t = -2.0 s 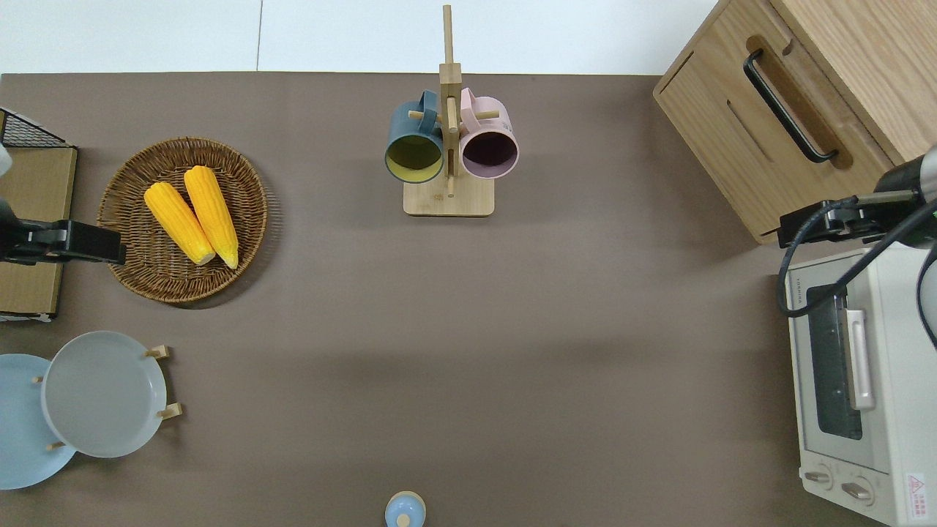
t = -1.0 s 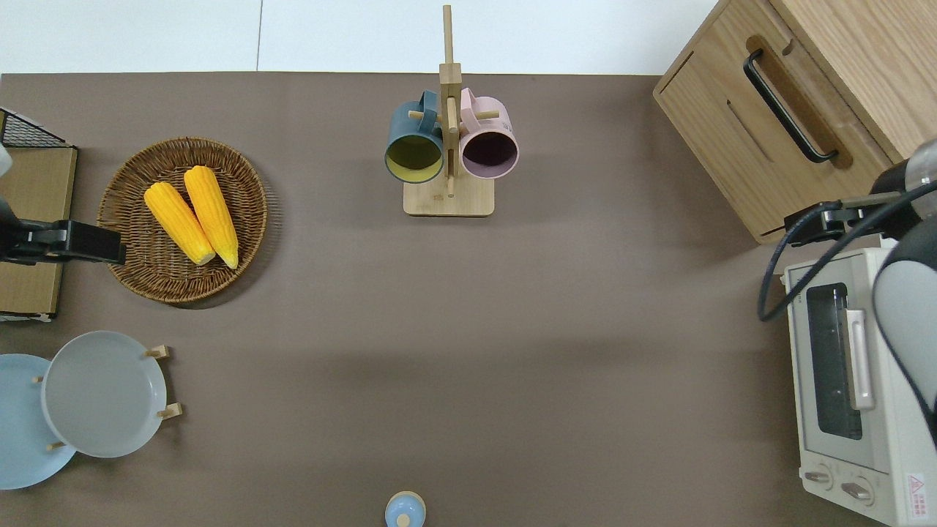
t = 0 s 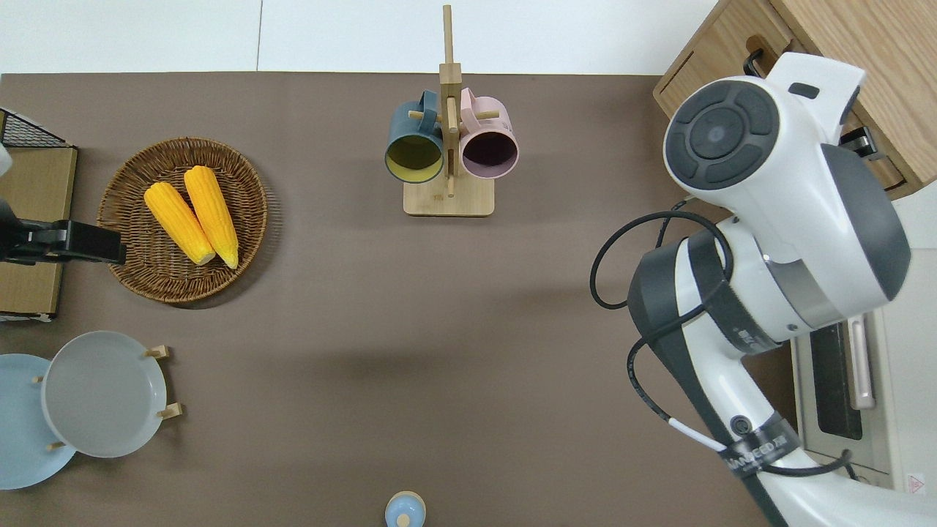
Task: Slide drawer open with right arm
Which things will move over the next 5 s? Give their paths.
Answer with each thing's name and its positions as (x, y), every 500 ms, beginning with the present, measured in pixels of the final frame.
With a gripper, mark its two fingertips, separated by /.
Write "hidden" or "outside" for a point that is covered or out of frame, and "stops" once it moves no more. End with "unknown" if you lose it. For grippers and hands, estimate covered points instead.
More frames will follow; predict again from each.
wooden drawer with black handle: (883, 60) (883, 60) (883, 60) (883, 60) (883, 60) (883, 60) (883, 60) (883, 60) (881, 61) (865, 71) (830, 92)
small green carton: hidden hidden hidden hidden hidden hidden hidden hidden hidden (840, 105) (809, 124)
robot's right gripper: (854, 160)/(769, 190) (826, 131)/(756, 167) (800, 124)/(742, 159) (797, 107)/(750, 144) (795, 90)/(756, 128) (795, 85)/(758, 122) (808, 87)/(768, 120) (808, 92)/(786, 109) (805, 95)/(797, 101) (790, 104)/(782, 110) (747, 130)/(741, 135)

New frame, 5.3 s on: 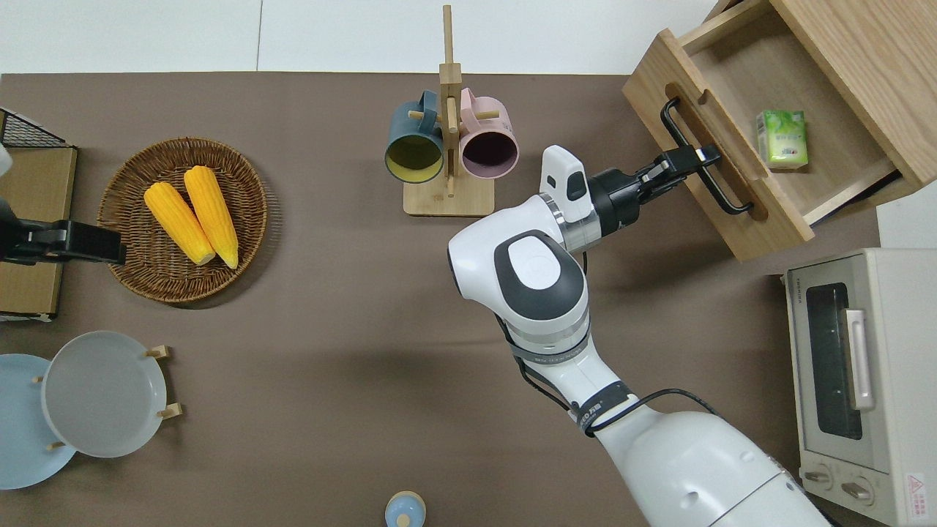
wooden drawer with black handle: (804, 108) (772, 128) (752, 141) (736, 151) (727, 156) stops
small green carton: (783, 139) (753, 159) (734, 171) (719, 181) (710, 186) stops
robot's right gripper: (719, 148)/(713, 153) (685, 170)/(680, 175) (663, 185)/(658, 190) (647, 195)/(642, 200) (634, 201)/(630, 205) (633, 202)/(629, 206) (635, 197)/(621, 211) (632, 198)/(610, 216) (625, 205)/(597, 222) (624, 205)/(580, 220) (643, 220)/(583, 234)

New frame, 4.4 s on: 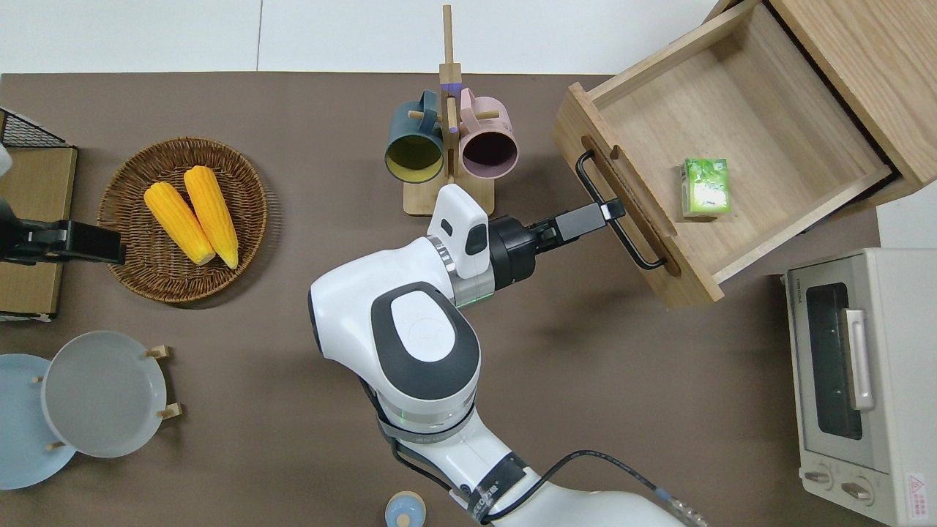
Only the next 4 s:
robot's right gripper: (623, 205)/(581, 221) (635, 217)/(579, 232) (694, 218)/(616, 232) (767, 214)/(675, 223) (853, 217)/(760, 213) (897, 209)/(815, 198) (889, 197)/(814, 192) (872, 198)/(799, 196) (873, 207)/(798, 207)

